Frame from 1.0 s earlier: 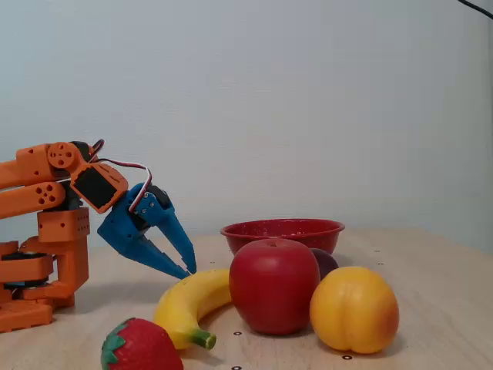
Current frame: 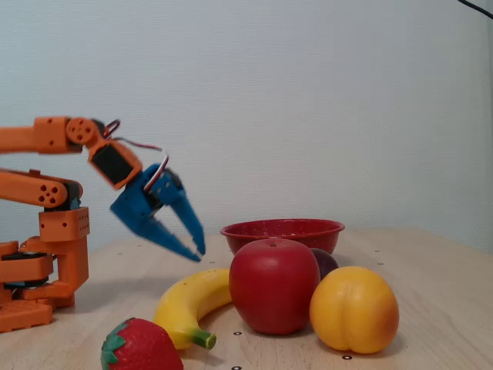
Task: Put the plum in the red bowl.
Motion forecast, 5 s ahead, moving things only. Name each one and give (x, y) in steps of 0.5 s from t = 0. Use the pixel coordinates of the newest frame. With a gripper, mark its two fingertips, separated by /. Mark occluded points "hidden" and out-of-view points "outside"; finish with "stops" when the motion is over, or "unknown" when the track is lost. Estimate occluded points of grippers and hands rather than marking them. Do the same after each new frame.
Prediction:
dark purple plum: (314, 274) (314, 274) (314, 274) (314, 274) (314, 274) (315, 274) (315, 274) (317, 274) (317, 273) (302, 226) (270, 146)
blue gripper: (200, 261)/(203, 254) (243, 221)/(253, 214) (254, 237)/(290, 229) (265, 254)/(327, 244) (274, 270)/(358, 259) (278, 280)/(363, 268) (281, 291)/(369, 277) (283, 295)/(362, 287) (286, 292)/(354, 285) (273, 243)/(340, 237) (254, 170)/(300, 147)

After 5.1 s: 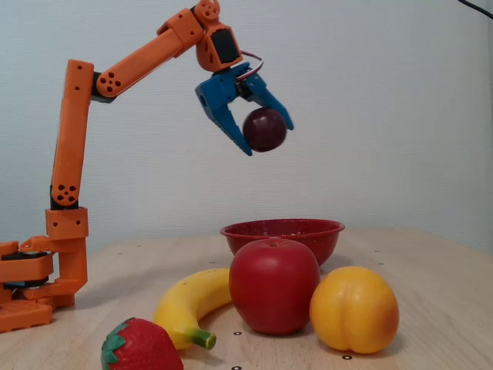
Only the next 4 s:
dark purple plum: (264, 129) (252, 180) (278, 229) (296, 240) (304, 242) (301, 246) (298, 247) (295, 247) (293, 248)
blue gripper: (250, 155)/(292, 129) (235, 201)/(277, 187) (247, 213)/(290, 193) (258, 184)/(284, 171) (254, 154)/(259, 149) (192, 195)/(197, 189) (170, 241)/(174, 235) (174, 261)/(180, 255) (179, 281)/(185, 276)

